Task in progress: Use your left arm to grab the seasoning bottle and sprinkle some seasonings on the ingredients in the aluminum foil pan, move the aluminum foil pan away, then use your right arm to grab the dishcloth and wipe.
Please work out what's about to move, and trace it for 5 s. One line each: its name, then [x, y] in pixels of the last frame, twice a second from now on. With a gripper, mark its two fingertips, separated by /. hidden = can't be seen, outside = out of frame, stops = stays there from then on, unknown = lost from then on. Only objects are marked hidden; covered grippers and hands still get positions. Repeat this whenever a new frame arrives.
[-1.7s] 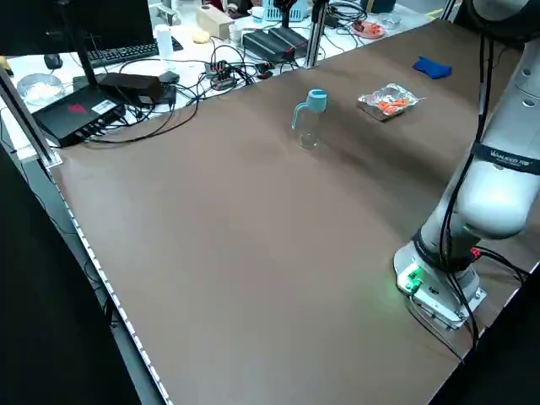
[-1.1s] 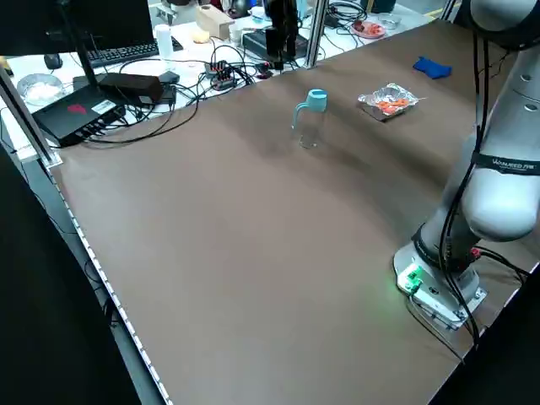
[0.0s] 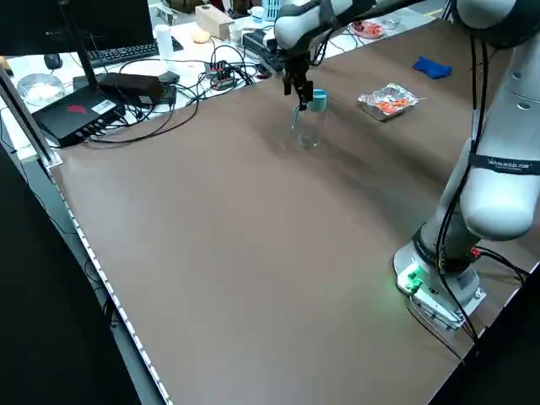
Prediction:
clear seasoning bottle with blue lid: [310, 118] [310, 118] [310, 118] [311, 118] [311, 119] [311, 119] [311, 118] [309, 117] [311, 111] [326, 95] [341, 78]
left gripper: [304, 110]/[287, 94] [304, 117]/[288, 102] [304, 124]/[289, 110] [304, 130]/[290, 117] [303, 130]/[291, 118] [302, 129]/[292, 118] [300, 127]/[293, 118] [298, 122]/[293, 117] [301, 114]/[298, 111] [316, 97]/[313, 93] [332, 79]/[328, 75]

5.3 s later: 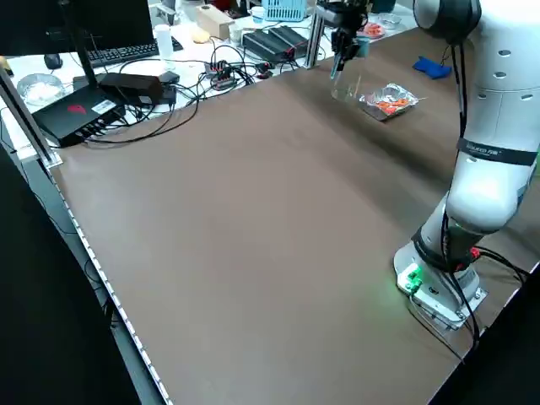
clear seasoning bottle with blue lid: [349, 69] [358, 60] [366, 53] [362, 59] [359, 66] [358, 71] [360, 74] [361, 75] [360, 79] [358, 80] [354, 69]
left gripper: [340, 70]/[337, 66] [350, 60]/[347, 56] [358, 52]/[355, 48] [357, 58]/[354, 53] [356, 63]/[353, 59] [355, 68]/[352, 63] [356, 70]/[352, 66] [359, 69]/[355, 65] [357, 74]/[354, 69] [355, 75]/[352, 71] [350, 67]/[346, 63]

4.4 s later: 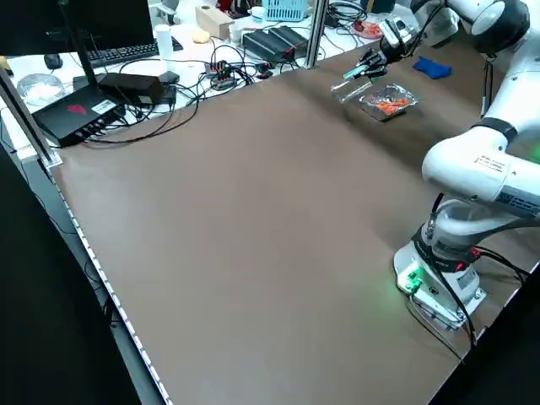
clear seasoning bottle with blue lid: [359, 82] [355, 71] [351, 61] [346, 52] [325, 60] [318, 76] [312, 93] [308, 105] [311, 109] stops
left gripper: [356, 77]/[353, 73] [351, 69]/[348, 65] [346, 61]/[342, 57] [339, 54]/[336, 51] [316, 67]/[312, 63] [309, 83]/[306, 80] [302, 100]/[299, 96] [298, 112]/[294, 109] [300, 118]/[294, 113] [311, 107]/[304, 101] [325, 92]/[319, 83]

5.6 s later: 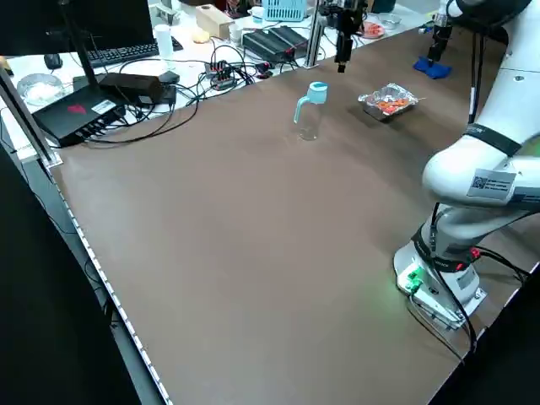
aluminum foil pan with food: [388, 102] [388, 102] [388, 102] [391, 103] [398, 107] [406, 111] [420, 117] [442, 127] stops
blue dishcloth: [432, 68] [433, 68] [435, 68] [435, 68] [435, 65] [434, 62] [434, 61] hidden hidden [400, 90] [394, 101]
left gripper: [342, 73]/[337, 62] [351, 87]/[350, 77] [360, 102]/[363, 92] [370, 113]/[375, 104] [383, 118]/[387, 110] [396, 122]/[399, 116] [414, 128]/[416, 122] [437, 133]/[439, 128] [421, 121]/[429, 114] [397, 96]/[411, 87] [363, 54]/[382, 47]
right gripper: [429, 67]/[436, 61] [430, 67]/[436, 63] [432, 68]/[436, 65] [432, 67]/[436, 65] [431, 65]/[435, 62] [430, 62]/[434, 59] [428, 59]/[431, 57] [423, 58]/[426, 56] [407, 74]/[411, 71] [396, 88]/[399, 85] [389, 100]/[393, 97]

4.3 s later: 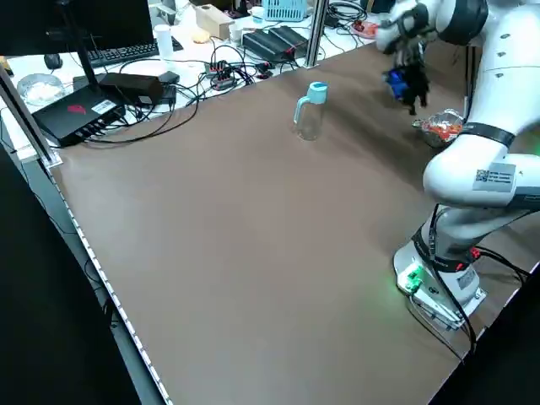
blue dishcloth: [402, 84] [397, 95] [391, 107] [394, 104] [399, 99] [399, 96] [382, 101] [390, 98] [398, 94] [409, 83] [435, 45]
left gripper: [413, 115]/[424, 106] [379, 74]/[396, 66] [345, 33]/[367, 25] [329, 23]/[350, 16] [314, 19]/[335, 12] [303, 15]/[323, 8] stops
right gripper: [399, 82]/[402, 79] [392, 94]/[396, 92] [386, 106]/[389, 104] [389, 104]/[393, 101] [394, 99]/[398, 97] [395, 96]/[398, 93] [377, 99]/[381, 96] [386, 94]/[389, 92] [395, 90]/[398, 88] [407, 79]/[410, 77] [433, 42]/[436, 40]

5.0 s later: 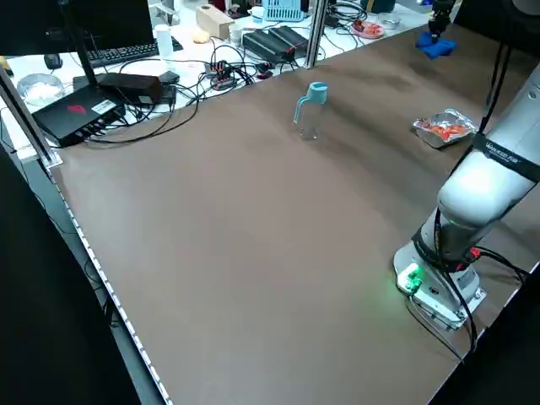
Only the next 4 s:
blue dishcloth: [435, 45] [438, 52] [441, 59] [443, 65] stops
right gripper: [433, 42]/[436, 40] [435, 50]/[438, 47] [436, 57]/[440, 54] [438, 63]/[442, 60] outside outside outside outside outside

